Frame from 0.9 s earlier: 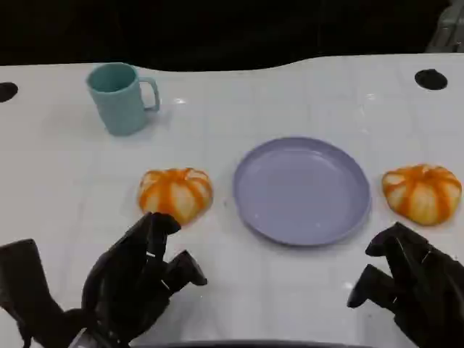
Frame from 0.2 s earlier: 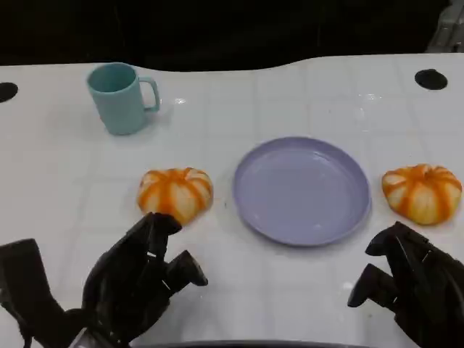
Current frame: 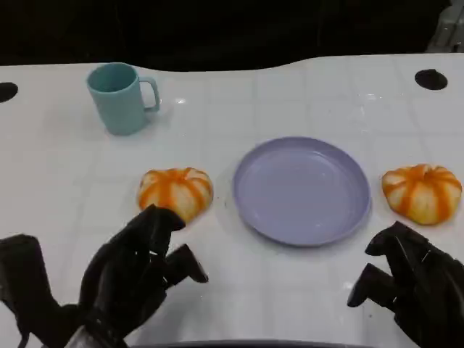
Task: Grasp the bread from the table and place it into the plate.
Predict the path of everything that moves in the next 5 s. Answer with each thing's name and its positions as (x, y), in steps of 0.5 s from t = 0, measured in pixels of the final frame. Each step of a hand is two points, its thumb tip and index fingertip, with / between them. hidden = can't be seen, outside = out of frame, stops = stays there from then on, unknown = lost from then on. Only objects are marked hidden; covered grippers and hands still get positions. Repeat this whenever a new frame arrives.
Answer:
orange striped bread bun: (175, 196) (175, 196) (174, 197) (174, 198) (175, 198) (176, 198) (197, 185) (242, 157) (287, 130) (305, 154) (300, 181)
left robot hand: (205, 280)/(182, 225) (193, 246)/(197, 180) (183, 231)/(203, 158) (180, 231)/(201, 162) (184, 226)/(199, 167) (188, 220)/(196, 171) (209, 205)/(215, 162) (251, 180)/(258, 138) (293, 154)/(301, 113) (311, 177)/(323, 136) (307, 198)/(320, 145)
right robot hand: (351, 304)/(368, 252) (349, 300)/(367, 247) (349, 298)/(366, 245) (350, 300)/(367, 247) (352, 303)/(369, 249) (353, 305)/(371, 251) (355, 307)/(372, 253) (356, 309)/(373, 256) (358, 311)/(374, 258) (356, 312)/(373, 259) (352, 312)/(369, 259)

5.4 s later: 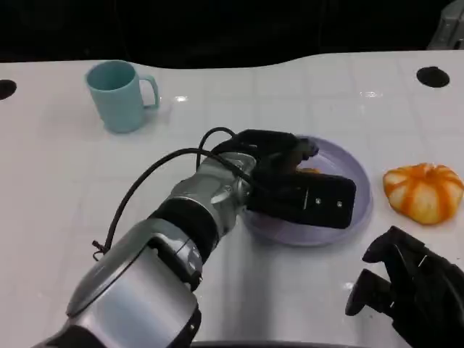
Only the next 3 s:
left robot hand: (302, 212)/(315, 150) (290, 193)/(294, 135) (278, 173)/(272, 119) (264, 179)/(250, 128) (245, 226)/(227, 173) (227, 272)/(204, 218) (215, 299)/(190, 245)

